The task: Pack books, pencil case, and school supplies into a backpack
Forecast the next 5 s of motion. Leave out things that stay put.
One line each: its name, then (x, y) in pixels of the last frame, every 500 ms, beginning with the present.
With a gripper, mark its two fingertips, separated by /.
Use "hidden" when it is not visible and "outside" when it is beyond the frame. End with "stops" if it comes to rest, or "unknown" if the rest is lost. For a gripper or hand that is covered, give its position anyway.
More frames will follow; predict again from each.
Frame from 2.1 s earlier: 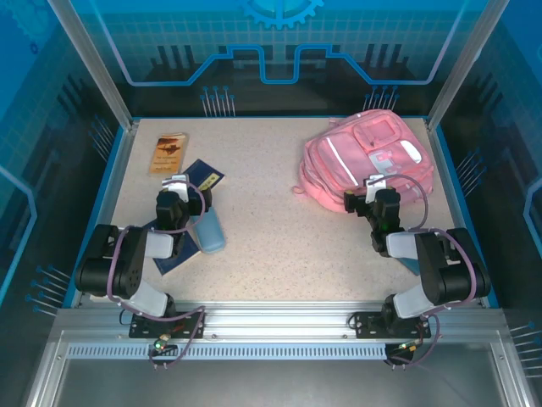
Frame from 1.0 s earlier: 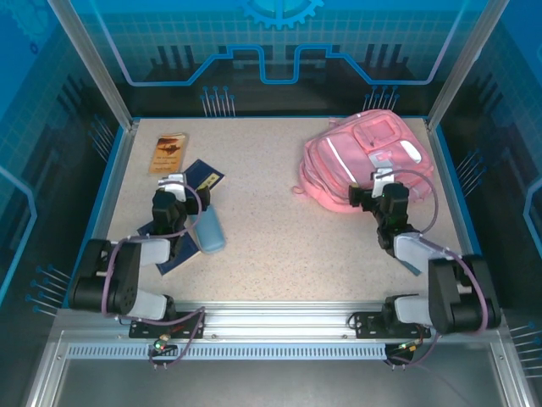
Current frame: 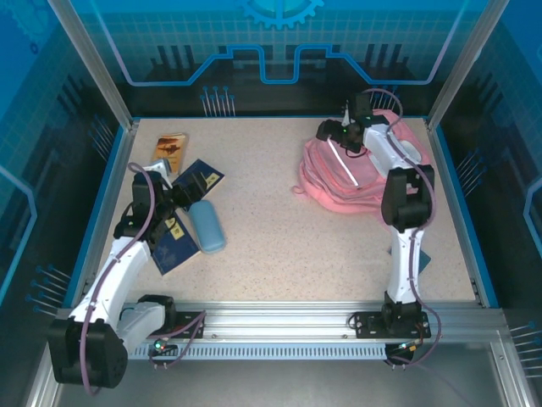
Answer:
pink backpack: (365, 162) (337, 170) (295, 194) (295, 193) (281, 181) stops
robot's left gripper: (171, 187)/(197, 176) (180, 196)/(205, 186) (201, 197)/(225, 189) (276, 200)/(297, 209) (289, 205)/(306, 219) (281, 199)/(294, 211) (286, 201)/(290, 205) (280, 185)/(281, 186) (272, 177)/(272, 177) stops
robot's right gripper: (325, 134)/(347, 143) (280, 160)/(302, 162) (272, 187)/(296, 186) (334, 199)/(354, 211) (324, 180)/(338, 190) (340, 184)/(357, 196) (342, 188)/(360, 199) (344, 185)/(365, 188) (329, 188)/(339, 187) (326, 193)/(336, 191) (321, 192)/(332, 190)

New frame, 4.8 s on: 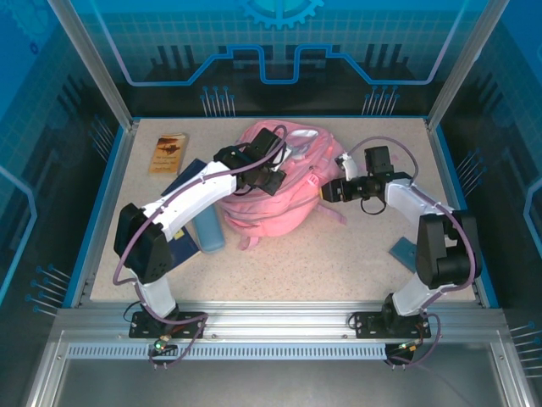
pink backpack: (282, 178) (281, 178) (280, 178) (279, 178) (279, 178) (284, 177) (294, 176) (298, 176) stops
robot's left gripper: (271, 175)/(272, 175) (270, 174)/(270, 174) (269, 173)/(269, 173) (268, 172)/(269, 172) (268, 172)/(269, 172) (279, 172)/(279, 172) (278, 163)/(294, 169) (285, 180)/(295, 193) (292, 185)/(293, 188) (297, 180)/(297, 180) (299, 176)/(299, 177)
robot's right gripper: (323, 191)/(333, 189) (318, 193)/(328, 192) (320, 192)/(325, 191) (318, 194)/(324, 192) (323, 194)/(324, 194) (305, 214)/(305, 214) (330, 205)/(331, 205) (340, 202)/(341, 202) (340, 203)/(340, 203) (316, 219)/(317, 219) (327, 203)/(343, 208)

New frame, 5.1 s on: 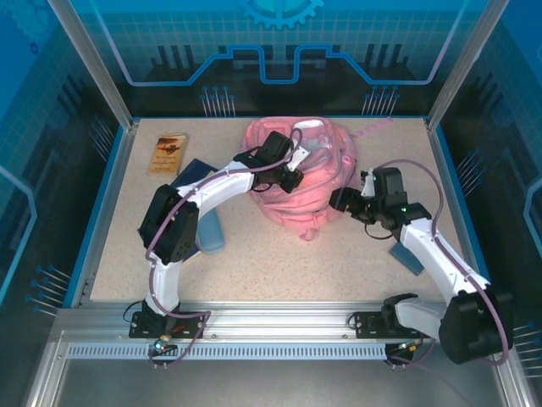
pink backpack: (301, 172) (300, 173) (289, 172) (289, 172) (289, 172) (290, 172) (296, 175) (304, 175) (315, 175) (320, 174) (323, 174)
robot's left gripper: (299, 175)/(299, 175) (298, 174)/(298, 175) (269, 171)/(285, 176) (265, 207)/(279, 208) (271, 207)/(271, 207) (253, 206)/(253, 206) (265, 207)/(266, 207) (264, 207)/(264, 207) (281, 207)/(281, 207) (315, 214)/(315, 214) (314, 215)/(314, 215)
robot's right gripper: (335, 197)/(351, 206) (332, 190)/(339, 197) (319, 186)/(319, 186) (294, 180)/(294, 181) (293, 181)/(294, 181) (329, 184)/(330, 184) (340, 184)/(341, 185) (352, 188)/(352, 188) (359, 180)/(375, 193) (346, 207)/(356, 224) (347, 213)/(348, 216)

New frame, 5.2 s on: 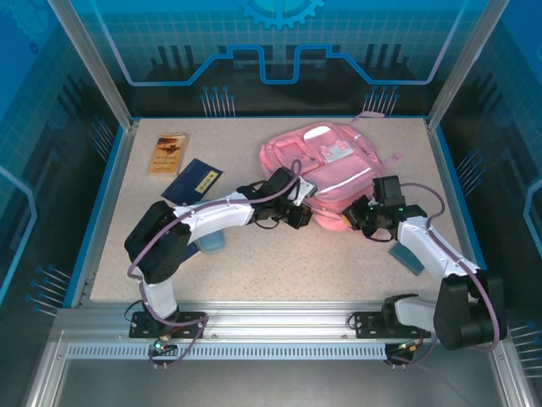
pink backpack: (324, 174) (319, 173) (313, 172) stops
navy book with yellow label: (169, 241) (169, 241) (169, 241) (176, 241) (195, 241) (213, 242) (213, 242) (231, 247) (257, 255) stops
light blue pencil case: (207, 226) (207, 226) (207, 226) (211, 224) (223, 216) (235, 209) (233, 209) (238, 204) (245, 198) stops
robot's left gripper: (309, 214)/(309, 214) (276, 194)/(281, 196) (199, 182)/(222, 177) (174, 231)/(189, 221) (202, 224)/(209, 219) (205, 223)/(219, 214) (180, 240)/(194, 228) (182, 243)/(197, 231) (212, 257)/(226, 247) (227, 257)/(240, 248) (230, 259)/(241, 252)
robot's right gripper: (348, 214)/(349, 215) (335, 209)/(336, 210) (288, 195)/(305, 206) (273, 198)/(293, 204) (275, 202)/(296, 207) (252, 205)/(271, 204) (220, 230)/(233, 225) (243, 243)/(257, 237) (265, 250)/(282, 246) (270, 247)/(281, 245) (266, 248)/(275, 247)

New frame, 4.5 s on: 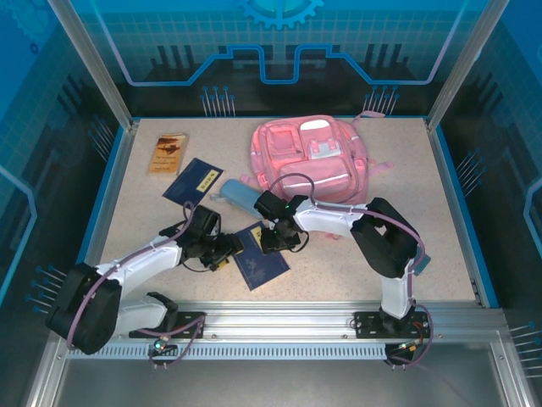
navy book with yellow label: (257, 255) (255, 254) (253, 252) (248, 232) (246, 198) (255, 180) (265, 162) (301, 158) (356, 175) (380, 193) (375, 196)
robot's left gripper: (227, 257)/(240, 248) (230, 259)/(241, 252) (240, 250)/(247, 245) (233, 233)/(235, 232) (239, 180)/(240, 179) (249, 144)/(250, 142) (253, 144)/(254, 143) (250, 174)/(265, 163) (293, 182)/(318, 193) (312, 184)/(325, 200) (311, 179)/(322, 196)
robot's right gripper: (270, 247)/(281, 245) (266, 248)/(275, 247) (266, 248)/(274, 247) (264, 233)/(284, 235) (281, 172)/(298, 186) (281, 154)/(284, 175) (286, 153)/(284, 163) (328, 158)/(329, 159) (386, 186)/(388, 188) (398, 197)/(400, 199) (395, 200)/(396, 202)

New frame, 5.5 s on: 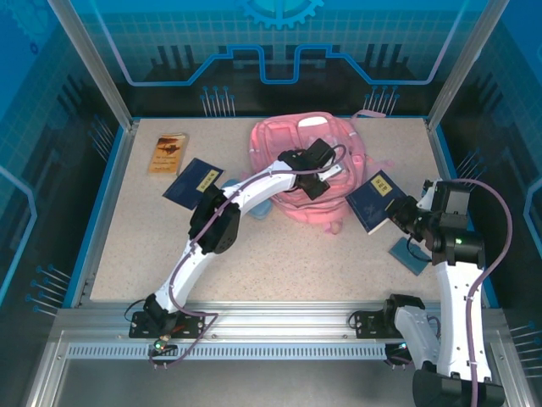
pink backpack: (308, 167) (309, 169) (313, 172) (316, 174) (314, 173) (306, 175) (301, 176) stops
navy book with yellow label: (376, 202) (373, 198) (345, 183) (323, 170) hidden hidden hidden hidden hidden hidden hidden
navy book with yellow label: (192, 184) (192, 184) (192, 184) (192, 184) (192, 184) (192, 184) (192, 184) (192, 184) (193, 201) (194, 222) (195, 235)
robot's left gripper: (317, 183)/(317, 183) (314, 148)/(314, 148) (316, 143)/(316, 143) (316, 142)/(316, 142) (310, 138)/(310, 138) (301, 146)/(314, 150) (218, 169)/(243, 162) (183, 182)/(206, 168) (180, 193)/(202, 179) (182, 225)/(201, 209) (188, 253)/(211, 239)
robot's right gripper: (396, 206)/(397, 207) (392, 203)/(394, 205) (363, 195)/(364, 197) (335, 171)/(336, 172) (328, 152)/(335, 167) (357, 184)/(365, 197) (355, 189)/(375, 204) (310, 191)/(335, 199) (308, 190)/(333, 199) (299, 193)/(324, 200) (275, 201)/(300, 203)

